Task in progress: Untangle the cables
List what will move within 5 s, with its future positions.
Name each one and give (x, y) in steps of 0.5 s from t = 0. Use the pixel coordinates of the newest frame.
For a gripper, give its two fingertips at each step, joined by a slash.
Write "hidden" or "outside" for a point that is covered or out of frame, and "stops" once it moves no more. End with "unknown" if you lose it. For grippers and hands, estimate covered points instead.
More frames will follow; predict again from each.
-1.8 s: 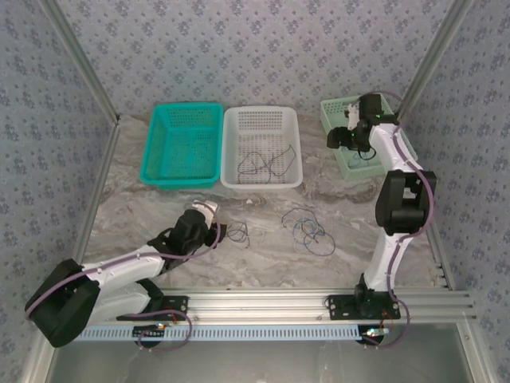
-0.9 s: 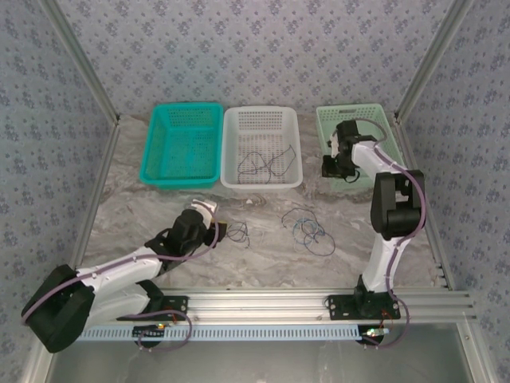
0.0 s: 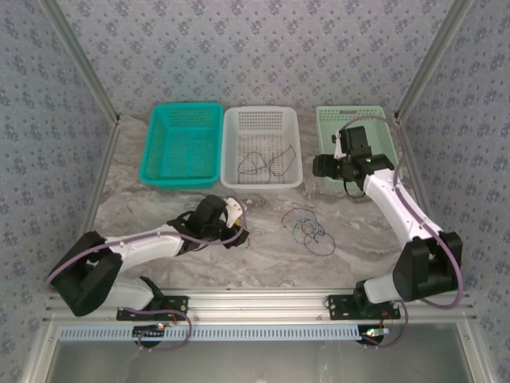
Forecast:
dark purple cable: (238, 233) (240, 233) (242, 232) (244, 230) (246, 229) (244, 224) (244, 220) (245, 215) (247, 211) (250, 212) (247, 208)
robot's left gripper: (239, 225)/(247, 232) (243, 220)/(244, 221) (237, 209)/(243, 214) (238, 225)/(246, 233) (247, 222)/(247, 222) (247, 209)/(247, 209) (245, 209)/(245, 209) (248, 205)/(248, 205) stops
robot's right gripper: (318, 167)/(339, 169) (305, 184)/(327, 183) (281, 205)/(304, 198) (289, 201)/(313, 195) (292, 202)/(316, 197) (266, 217)/(289, 207) (247, 219)/(271, 206) (239, 209)/(263, 197) (241, 200)/(265, 192) (248, 198)/(269, 193) (243, 206)/(264, 202)

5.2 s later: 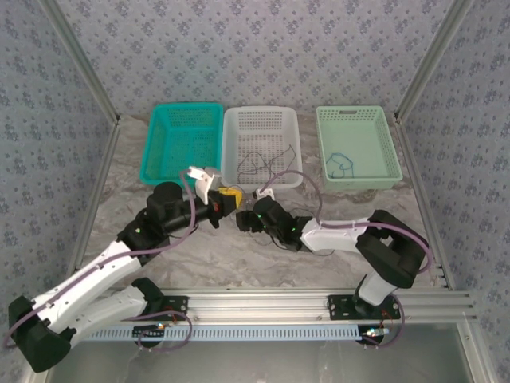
dark purple cable: (245, 206) (234, 195) (226, 188) (223, 188) (223, 187) (224, 184) (223, 163) (223, 146) (224, 132) (226, 124) (230, 122)
robot's left gripper: (241, 194)/(241, 194) (227, 179)/(227, 179) (218, 161)/(219, 161) (222, 162)/(223, 162) (226, 162)/(226, 162) (228, 163)/(228, 163) (216, 138)/(217, 139) (214, 118)/(215, 118) (214, 90)/(215, 90) (215, 91)/(215, 92) (224, 93)/(225, 94)
robot's right gripper: (241, 214)/(261, 210) (233, 229)/(254, 225) (233, 225)/(257, 221) (239, 206)/(265, 199) (215, 230)/(238, 214) (204, 215)/(223, 202) (212, 217)/(225, 208) (221, 222)/(232, 215) (219, 226)/(242, 215) (241, 210)/(270, 203) (267, 204)/(297, 199)

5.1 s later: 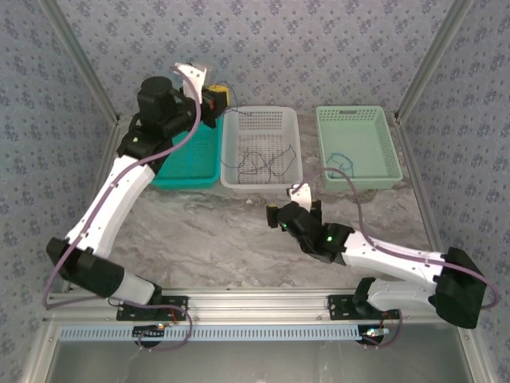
dark purple cable: (230, 121) (248, 125) (251, 149) (253, 164) stops
white cable: hidden hidden hidden hidden hidden hidden hidden hidden (241, 213) (250, 215) (253, 218)
robot's left gripper: (227, 91)/(228, 91) (248, 102)/(248, 102) (225, 118)/(249, 122) (184, 153)/(211, 153) (174, 180)/(200, 175) (173, 181)/(200, 176) (173, 181)/(199, 176) (177, 183)/(202, 179) (200, 188)/(223, 191) (218, 194)/(234, 199) (241, 202)/(249, 208)
robot's right gripper: (274, 205)/(304, 202) (290, 212)/(321, 211) (273, 220)/(300, 212) (236, 231)/(256, 218) (231, 245)/(247, 232) (236, 246)/(252, 236) (243, 240)/(252, 237) (254, 235)/(254, 234) (263, 216)/(263, 216) (274, 217)/(274, 217) (274, 219)/(274, 219)

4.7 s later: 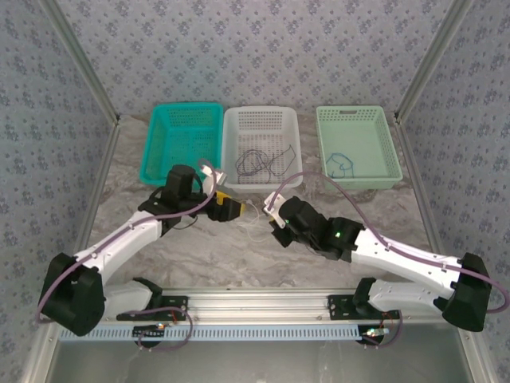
white cable: (253, 219) (253, 218) (253, 214) (248, 205) (242, 202) (249, 198) (254, 198) (255, 199) (256, 199) stops
robot's left gripper: (231, 200)/(244, 207) (244, 205)/(251, 211) (242, 200)/(242, 200) (232, 189)/(232, 189) (228, 188)/(228, 188) (230, 184)/(230, 184) (242, 188)/(242, 188) (249, 194)/(249, 194) (247, 192)/(247, 192) (246, 192)/(246, 192) (251, 202)/(251, 202)
robot's right gripper: (274, 218)/(274, 218) (275, 218)/(275, 217) (278, 218)/(279, 217) (278, 219)/(278, 219) (264, 220)/(266, 220) (264, 216)/(287, 209) (254, 204)/(279, 197) (255, 196)/(279, 191) (263, 200)/(282, 197) (278, 202)/(297, 198) (292, 193)/(295, 193)

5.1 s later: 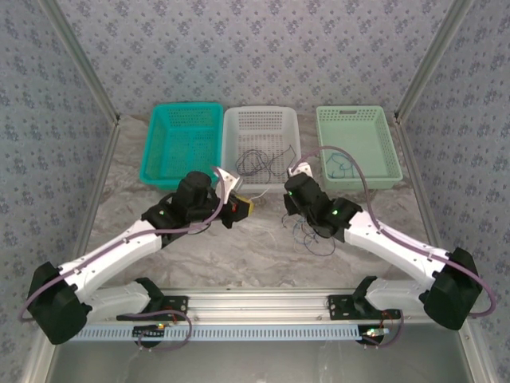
white cable: (260, 198) (259, 196) (258, 195) (257, 193) (255, 191) (256, 186) (251, 181) (219, 164) (195, 143) (189, 147) (191, 158)
robot's left gripper: (252, 206)/(252, 206) (262, 219)/(262, 219) (272, 225)/(272, 225) (244, 187)/(244, 187) (242, 179)/(242, 179) (244, 174)/(244, 174) (242, 169)/(242, 169) (210, 151)/(210, 151) (173, 130)/(173, 130) (174, 133)/(174, 133) (167, 143)/(192, 136)
robot's right gripper: (294, 191)/(296, 190) (293, 181)/(294, 181) (282, 176)/(285, 176) (297, 189)/(318, 186) (272, 214)/(293, 210) (267, 206)/(287, 204) (270, 202)/(273, 202) (249, 206)/(272, 196) (275, 210)/(300, 205) (308, 218)/(334, 218) (316, 225)/(341, 228)

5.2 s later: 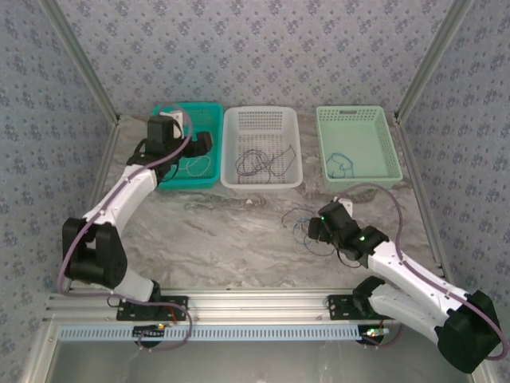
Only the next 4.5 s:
robot's left gripper: (179, 141)/(206, 138) (223, 166)/(247, 179) (245, 194)/(265, 210) (247, 197)/(267, 214) (247, 197)/(267, 214) (247, 198)/(267, 214) stops
robot's right gripper: (316, 225)/(341, 229) (326, 222)/(350, 230) (324, 228)/(343, 236) (320, 227)/(334, 235) (314, 228)/(328, 237) (314, 231)/(324, 237) (318, 230)/(321, 233) (319, 229)/(328, 235) (327, 238)/(338, 245) (329, 245)/(335, 248)

